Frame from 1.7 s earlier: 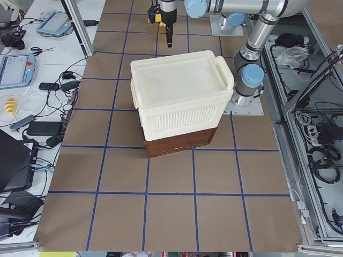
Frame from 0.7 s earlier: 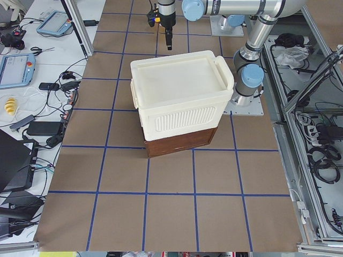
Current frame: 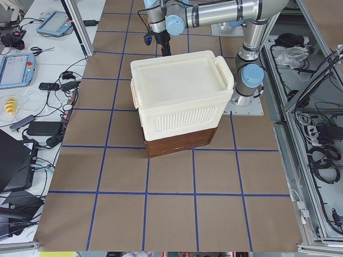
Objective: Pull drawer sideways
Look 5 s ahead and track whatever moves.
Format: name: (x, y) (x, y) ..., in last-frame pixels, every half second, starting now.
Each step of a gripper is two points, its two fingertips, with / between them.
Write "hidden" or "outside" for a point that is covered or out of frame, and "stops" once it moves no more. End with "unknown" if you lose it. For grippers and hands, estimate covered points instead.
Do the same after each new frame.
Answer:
black robot gripper: (169, 62)/(166, 59) (168, 66)/(164, 65) (167, 70)/(161, 70) (166, 74)/(160, 75) (166, 78)/(159, 79) (166, 80)/(159, 81) (166, 82)/(160, 83) (166, 82)/(160, 83) (166, 80)/(160, 81) (166, 78)/(159, 79) (165, 76)/(159, 77)

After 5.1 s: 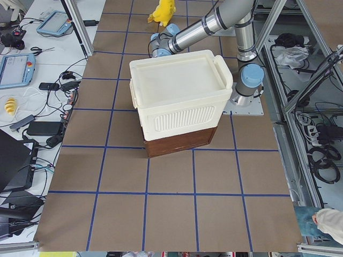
black robot gripper: (165, 76)/(159, 77) (165, 74)/(159, 75) (165, 73)/(158, 74) (165, 72)/(158, 73) (164, 71)/(158, 72) (164, 69)/(157, 70) (164, 68)/(157, 69) (165, 62)/(159, 62) (167, 56)/(160, 55) (170, 45)/(166, 43) (172, 34)/(171, 31)

